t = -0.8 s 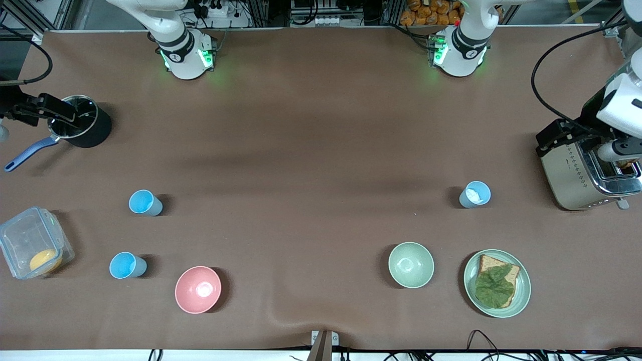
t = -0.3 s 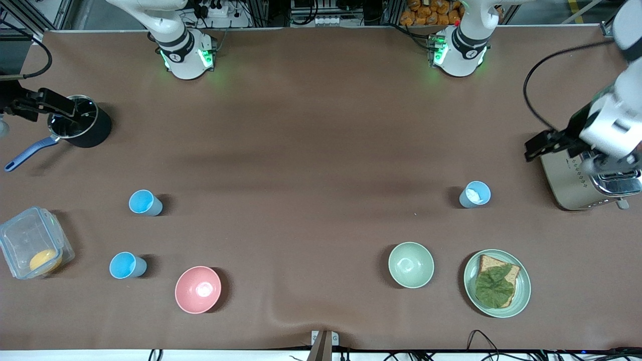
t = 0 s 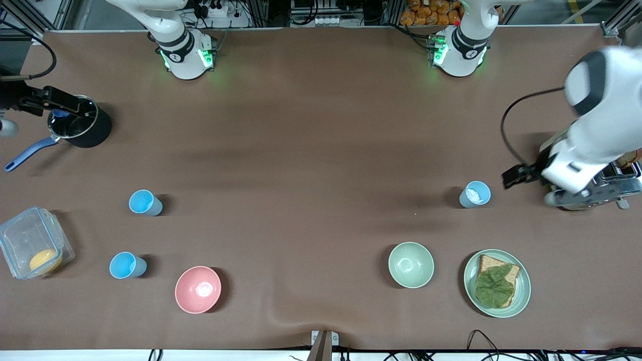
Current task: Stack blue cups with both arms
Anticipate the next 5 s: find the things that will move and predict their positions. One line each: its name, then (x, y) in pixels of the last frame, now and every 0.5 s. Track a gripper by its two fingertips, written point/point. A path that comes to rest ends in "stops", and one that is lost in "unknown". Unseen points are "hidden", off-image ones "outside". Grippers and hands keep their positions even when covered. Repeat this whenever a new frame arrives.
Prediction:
pale blue cup with white inside: (475, 195) (475, 195) (475, 195) (433, 190) (389, 186) (357, 178) (330, 169) (303, 161) stops
blue plastic cup: (145, 203) (145, 203) (145, 203) (145, 203) (145, 203) (146, 202) (147, 201) (148, 200) (201, 187) (256, 168) (296, 152)
robot's left gripper: (504, 188)/(538, 184) (478, 193)/(505, 190) (477, 192)/(487, 191) (485, 197)/(486, 197) (418, 191)/(419, 191) (331, 162)/(332, 162) (307, 156)/(311, 155) (311, 156)/(338, 152) (424, 153)/(463, 147) (490, 158)/(529, 148) (530, 162)/(571, 154)
robot's right gripper: (45, 113)/(84, 114) (66, 121)/(101, 122) (58, 155)/(89, 160) (60, 161)/(88, 168) (102, 188)/(129, 192) (111, 196)/(136, 200) (126, 199)/(143, 203) (140, 198)/(141, 198) (180, 188)/(181, 189) (264, 159)/(265, 160) (288, 145)/(289, 146)

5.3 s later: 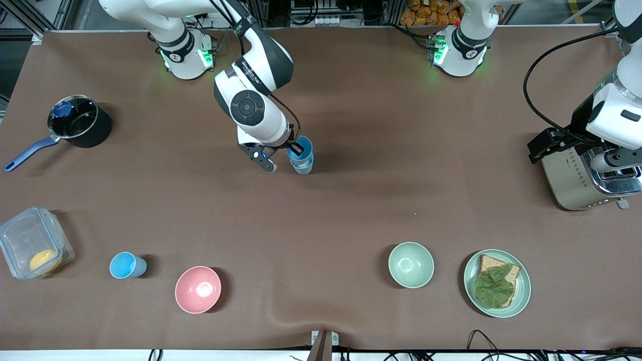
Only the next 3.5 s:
robot's right gripper: (293, 144)/(294, 145) (289, 142)/(295, 148) (242, 148)/(266, 164) (145, 168)/(173, 177) (88, 149)/(121, 153) (48, 137)/(88, 136) (32, 132)/(73, 131) (27, 127)/(68, 126)

